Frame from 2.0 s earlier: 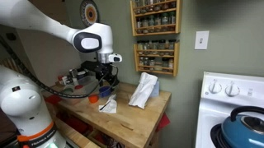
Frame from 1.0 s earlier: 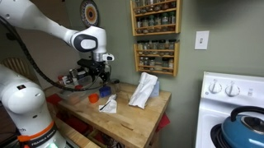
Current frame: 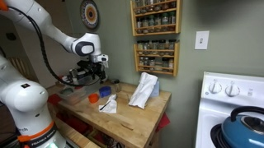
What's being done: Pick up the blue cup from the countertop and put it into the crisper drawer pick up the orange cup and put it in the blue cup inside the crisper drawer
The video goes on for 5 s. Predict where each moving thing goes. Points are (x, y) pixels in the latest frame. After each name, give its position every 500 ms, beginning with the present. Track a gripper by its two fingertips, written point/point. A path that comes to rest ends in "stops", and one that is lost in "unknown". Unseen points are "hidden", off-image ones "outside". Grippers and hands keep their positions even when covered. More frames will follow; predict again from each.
blue cup: (105, 91) (105, 91) (105, 91) (105, 92) (104, 88) (103, 83) (86, 74) (82, 76) (83, 80) (86, 83) (87, 85)
gripper: (102, 83)/(94, 80) (107, 88)/(99, 85) (109, 91)/(102, 88) (110, 93)/(106, 91) (110, 92)/(110, 92) (109, 84)/(109, 84) (94, 75)/(93, 75) (87, 76)/(87, 76) (95, 77)/(95, 77) (96, 81)/(96, 81) (95, 85)/(94, 85)

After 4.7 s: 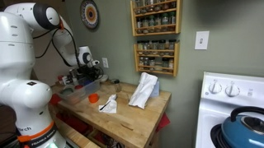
orange cup: (94, 98) (94, 98) (94, 98) (94, 98) (94, 98) (94, 98) (94, 98) (93, 89) (90, 78) (86, 77) (85, 78)
gripper: (95, 83)/(95, 83) (96, 83)/(94, 84) (103, 73)/(95, 73) (108, 83)/(98, 81) (101, 98)/(91, 95) (101, 100)/(92, 96) (99, 100)/(96, 98) (99, 95)/(98, 95) (94, 76)/(94, 76) (87, 73)/(86, 73) (92, 79)/(92, 79)

